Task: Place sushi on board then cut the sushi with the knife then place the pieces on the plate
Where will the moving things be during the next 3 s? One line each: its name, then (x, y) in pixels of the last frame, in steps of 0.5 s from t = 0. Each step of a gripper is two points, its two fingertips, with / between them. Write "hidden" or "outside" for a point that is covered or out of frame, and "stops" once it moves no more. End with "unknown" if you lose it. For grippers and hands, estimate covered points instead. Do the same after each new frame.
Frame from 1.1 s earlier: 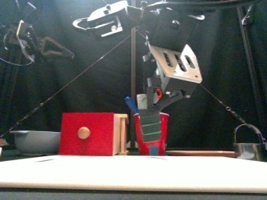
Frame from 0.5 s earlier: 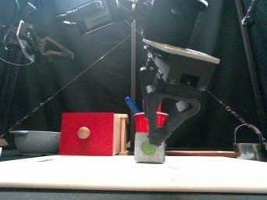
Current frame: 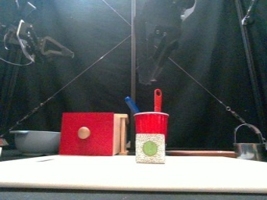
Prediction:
robot's left gripper: (66, 50)/(66, 50) (68, 50)/(68, 50) (74, 49)/(74, 49) (74, 50)/(74, 50) (71, 57)/(71, 57) stops
robot's right gripper: (146, 70)/(153, 70) (180, 53)/(184, 71) (175, 78)/(174, 86) (164, 95)/(161, 101) (155, 96)/(150, 102) (160, 100)/(154, 103) (157, 94)/(151, 98)

